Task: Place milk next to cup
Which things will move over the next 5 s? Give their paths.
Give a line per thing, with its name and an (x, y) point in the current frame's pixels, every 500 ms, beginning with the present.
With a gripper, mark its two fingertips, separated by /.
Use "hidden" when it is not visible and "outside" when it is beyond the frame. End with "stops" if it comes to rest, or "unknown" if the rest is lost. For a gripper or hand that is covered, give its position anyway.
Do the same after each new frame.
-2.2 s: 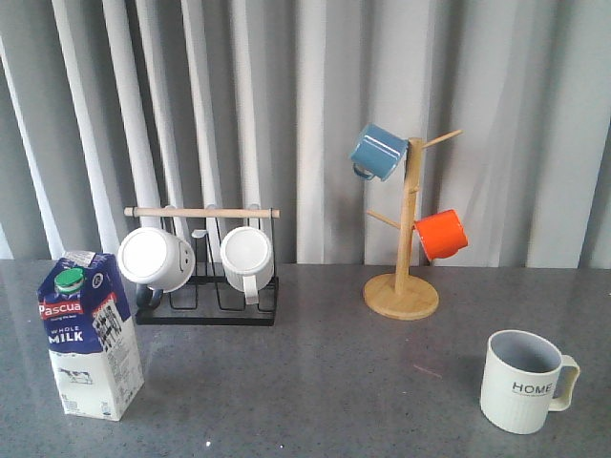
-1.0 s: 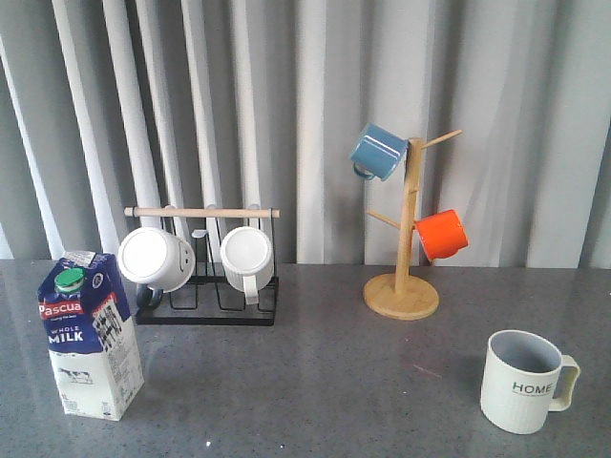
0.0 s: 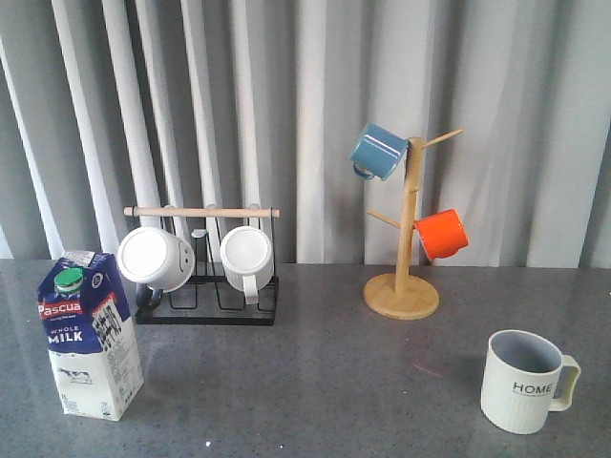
white HOME mug: (528, 382) (528, 382) (528, 382) (528, 382) (528, 382) (528, 382) (528, 382) (528, 382) (463, 373) (378, 378) (322, 392)
robot's left gripper: outside outside/(1, 325) outside/(28, 329) outside/(23, 329) stops
robot's right gripper: outside outside (609, 379)/outside outside outside (602, 395)/outside (580, 391)/outside (569, 384)/outside (519, 367)/(520, 367) (390, 363)/(392, 363) (360, 380)/(373, 379)

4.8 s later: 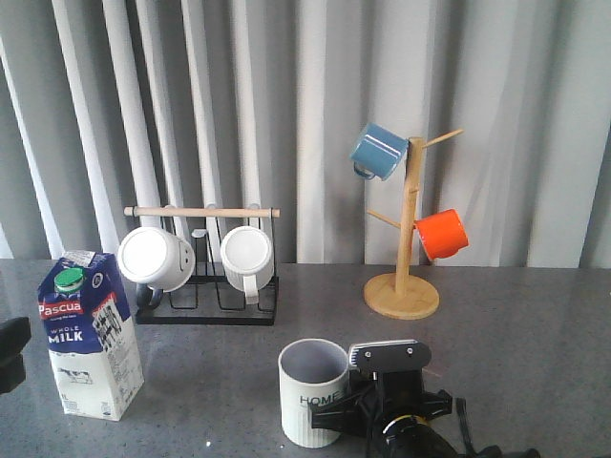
blue and white milk carton: (91, 336) (91, 336) (91, 336) (91, 336) (91, 336) (91, 336) (91, 336) (91, 336) (91, 334) (91, 333) (111, 322)
robot's left gripper: outside/(23, 329) outside/(23, 329) outside/(23, 329) outside/(23, 329) outside/(23, 329) outside/(22, 322) outside/(47, 245) (49, 286)/(107, 282) (78, 295)/(106, 294) (77, 294)/(103, 293) (85, 272)/(112, 270)
robot's right gripper: (357, 378)/(363, 378) (361, 393)/(384, 390) (396, 373)/(420, 364) (558, 226)/(566, 224) outside stops

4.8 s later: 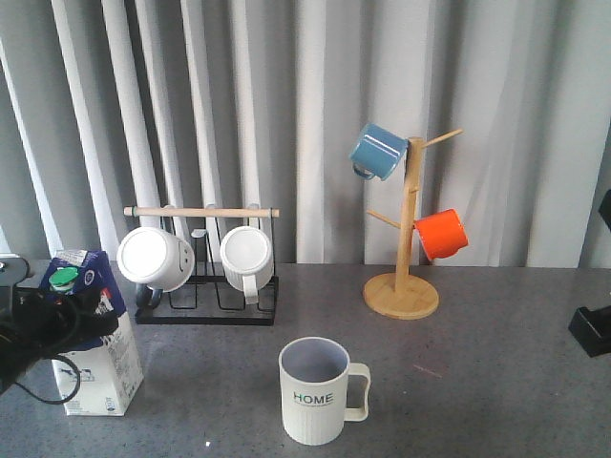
blue and white milk carton: (91, 333) (145, 306) (197, 338) (231, 356) (236, 353) stops
robot's left gripper: (76, 294)/(102, 292) (124, 263)/(153, 260) (203, 308)/(232, 307) (217, 313)/(246, 311) (215, 309)/(244, 307) (223, 310)/(252, 310) (225, 311)/(253, 311) (223, 314)/(259, 314) (198, 282)/(261, 283) (177, 204)/(178, 204) (235, 159)/(235, 159)

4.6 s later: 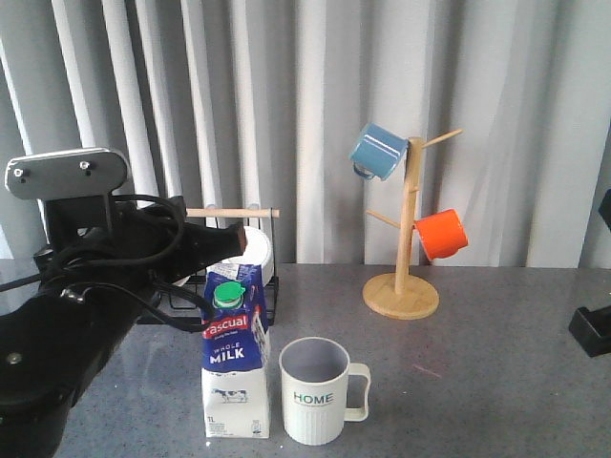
robot's left gripper: (177, 205)/(177, 205) (265, 174)/(265, 174) (151, 374)/(151, 374) outside outside outside outside outside stops

